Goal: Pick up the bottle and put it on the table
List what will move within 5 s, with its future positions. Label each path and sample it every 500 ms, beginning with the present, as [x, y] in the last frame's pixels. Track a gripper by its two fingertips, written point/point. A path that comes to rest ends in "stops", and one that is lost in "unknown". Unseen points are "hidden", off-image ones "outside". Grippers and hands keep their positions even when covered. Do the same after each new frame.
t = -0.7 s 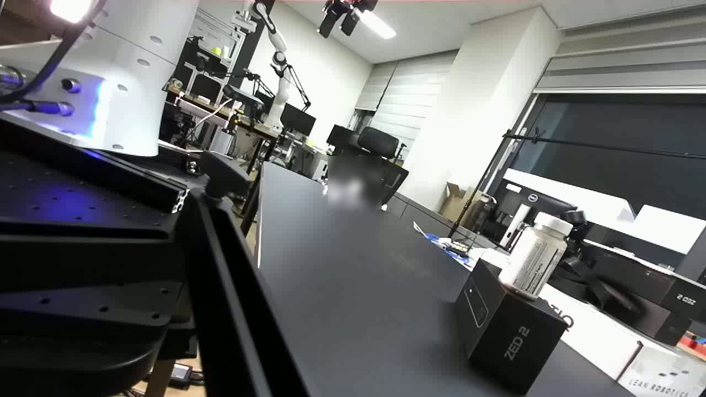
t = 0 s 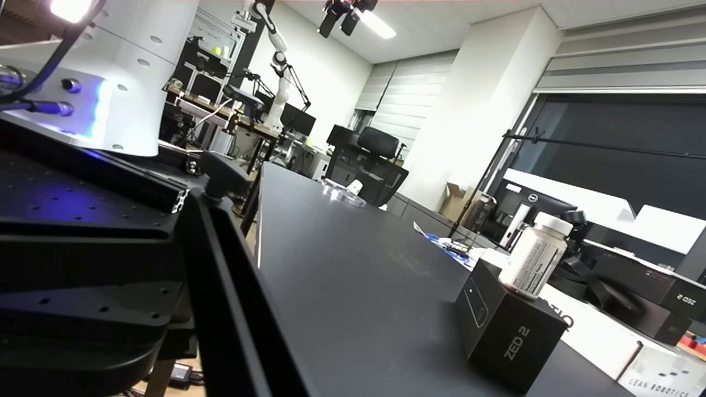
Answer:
white pill bottle: [535, 255] [535, 255] [535, 255] [535, 255] [535, 255] [535, 255] [535, 255] [535, 255] [535, 255] [553, 254] [605, 260]
gripper: [346, 34]/[325, 36] [392, 60]/[368, 66] [479, 85]/[449, 97] [576, 95]/[540, 110] [636, 127]/[594, 137] [606, 180]/[572, 181] [579, 210]/[549, 206] [568, 219]/[539, 215] [558, 229]/[536, 225] [563, 227]/[547, 225] [622, 222]/[599, 221]

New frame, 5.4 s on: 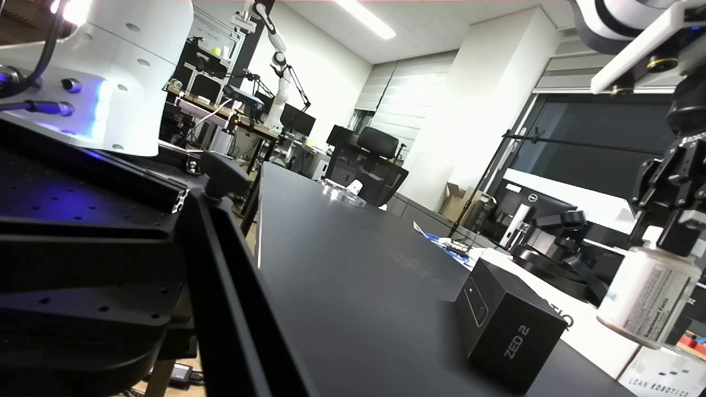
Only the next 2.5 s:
white pill bottle: [652, 288] [657, 321] [641, 345] [599, 355] [597, 357] [595, 360]
gripper: [671, 251]/[642, 246] [702, 294]/[670, 284] [657, 322]/[632, 309] [617, 337]/[596, 323] [617, 338]/[597, 324] [606, 343]/[587, 328]

